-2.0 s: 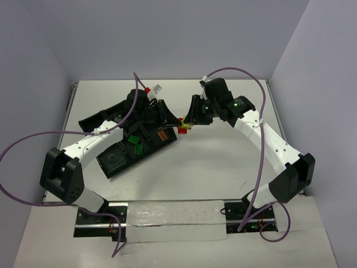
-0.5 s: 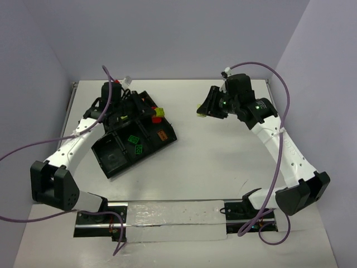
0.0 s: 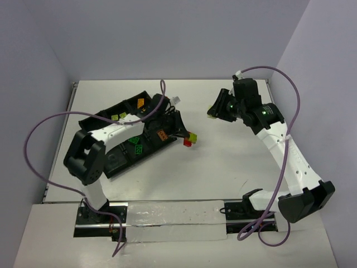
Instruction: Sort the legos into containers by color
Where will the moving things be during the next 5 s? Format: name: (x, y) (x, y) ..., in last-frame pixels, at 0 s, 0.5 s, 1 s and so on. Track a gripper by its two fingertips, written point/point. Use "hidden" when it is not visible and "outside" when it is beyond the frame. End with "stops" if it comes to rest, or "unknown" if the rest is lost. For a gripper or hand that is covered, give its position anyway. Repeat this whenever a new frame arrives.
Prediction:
pale lime flat lego: (212, 112) (214, 112) (213, 115) (202, 122) (191, 127) (189, 127) (188, 127) (187, 127) (186, 127) (184, 128) (175, 125)
robot's left gripper: (187, 136)/(189, 135) (193, 139)/(196, 139) (188, 136)/(199, 134) (169, 108)/(176, 101) (182, 125)/(185, 118) (187, 127)/(189, 120) (191, 127)/(193, 122) (192, 124)/(193, 123) (190, 124)/(190, 122) (184, 124)/(185, 122) (176, 120)/(177, 118)
robot's right gripper: (209, 112)/(215, 114) (211, 112)/(217, 114) (210, 115)/(217, 117) (192, 125)/(199, 125) (188, 130)/(194, 128) (189, 128)/(195, 125) (187, 129)/(193, 127) (188, 129)/(194, 127) (186, 129)/(193, 127) (188, 127)/(197, 125) (189, 121)/(203, 117)

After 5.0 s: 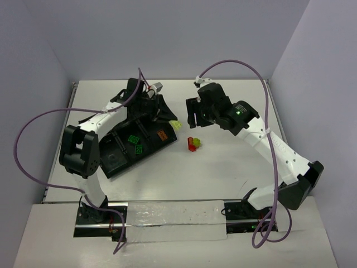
pale lime flat lego: (175, 125) (136, 108) (118, 112) (120, 118) (122, 124) stops
robot's left gripper: (175, 120)/(177, 118) (123, 102)/(124, 101) (112, 113)/(118, 104) (109, 101)/(118, 91) (110, 92)/(120, 83) (112, 101)/(122, 92) (112, 102)/(122, 93) (112, 102)/(122, 94) (113, 104)/(123, 95) (114, 106)/(124, 98) (115, 109)/(125, 100)
robot's right gripper: (189, 121)/(203, 117) (195, 116)/(209, 114) (192, 119)/(206, 116) (190, 140)/(203, 137) (187, 145)/(201, 143) (185, 144)/(201, 142) (183, 133)/(198, 132) (184, 145)/(199, 144) (183, 153)/(199, 151) (188, 148)/(201, 146) (188, 148)/(199, 147)

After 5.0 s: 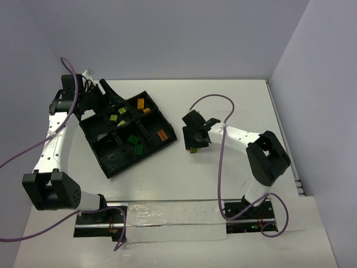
red lego brick: (192, 145) (191, 146) (188, 137) (182, 125) (183, 123) (181, 124) (181, 125) (181, 125) (181, 124) (177, 119) (150, 114)
lime green square lego brick: (193, 149) (192, 149) (190, 141) (186, 130) (187, 127) (186, 128) (185, 129) (185, 129) (187, 133) (191, 135) (197, 132)
orange-brown flat lego: (192, 147) (191, 147) (189, 139) (183, 128) (184, 126) (182, 127) (181, 127) (181, 127) (183, 131) (187, 133) (193, 131)
robot's left gripper: (115, 109)/(125, 100) (114, 107)/(124, 99) (141, 109)/(151, 105) (168, 120)/(174, 119) (170, 125)/(177, 126) (173, 128)/(179, 129) (175, 128)/(179, 129) (177, 128)/(178, 128) (177, 127)/(179, 127) (174, 121)/(177, 120) (144, 116)/(147, 115)
robot's right gripper: (188, 148)/(199, 147) (189, 145)/(196, 145) (189, 141)/(196, 140) (184, 126)/(190, 126) (184, 124)/(190, 124) (183, 124)/(189, 125) (182, 126)/(188, 126) (182, 126)/(188, 126) (184, 130)/(190, 130) (188, 132)/(194, 131) (194, 129)/(201, 129)

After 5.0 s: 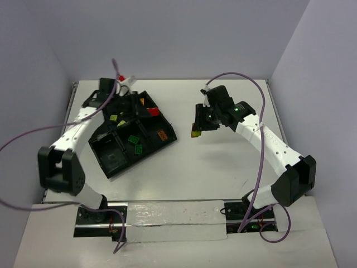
red lego brick: (152, 112) (116, 135) (112, 146) (109, 155) (109, 160) stops
lime green square lego brick: (197, 132) (197, 132) (196, 133) (195, 133) (192, 133) (189, 132) (185, 129) (181, 126) (179, 126) (180, 127) (183, 126)
orange-brown flat lego: (193, 131) (194, 130) (192, 130) (191, 131) (188, 131) (184, 130) (180, 127) (177, 124) (175, 123) (174, 123) (170, 122)
robot's left gripper: (149, 116)/(151, 115) (114, 142)/(117, 140) (110, 154)/(113, 151) (104, 155)/(118, 145) (119, 116)/(130, 110) (169, 120)/(177, 116) (166, 127)/(174, 124) (169, 128)/(176, 129) (172, 131)/(177, 132) stops
robot's right gripper: (194, 129)/(200, 129) (194, 129)/(201, 129) (194, 129)/(200, 129) (193, 130)/(199, 129) (186, 130)/(192, 130) (184, 131)/(189, 130) (183, 123)/(189, 124) (178, 122)/(183, 126) (177, 121)/(181, 125) (177, 124)/(182, 127) (178, 124)/(183, 127)

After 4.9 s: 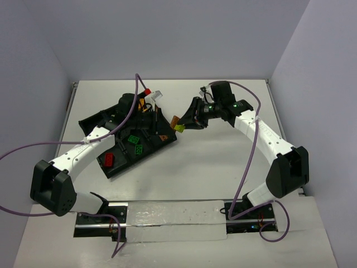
lime green square lego brick: (180, 128) (192, 120) (197, 120) (196, 124) (192, 124) (187, 122) (183, 120) (183, 120) (177, 121) (163, 121) (136, 121)
orange-brown flat lego: (174, 123) (156, 118) (152, 120) (152, 131) stops
robot's left gripper: (174, 132)/(175, 132) (156, 126)/(157, 126) (153, 128)/(155, 128) (149, 123)/(161, 118) (168, 122)/(178, 125) (173, 118)/(182, 122) (178, 121)/(184, 124) (180, 121)/(184, 123) (182, 122)/(184, 122) (142, 116)/(144, 115) (98, 122)/(100, 119)
robot's right gripper: (178, 124)/(182, 127) (190, 119)/(195, 122) (195, 116)/(201, 119) (194, 119)/(200, 122) (186, 123)/(191, 127) (181, 118)/(185, 122) (180, 116)/(183, 120) (180, 116)/(183, 121) (178, 114)/(185, 124) (188, 111)/(197, 122) (192, 114)/(202, 124)

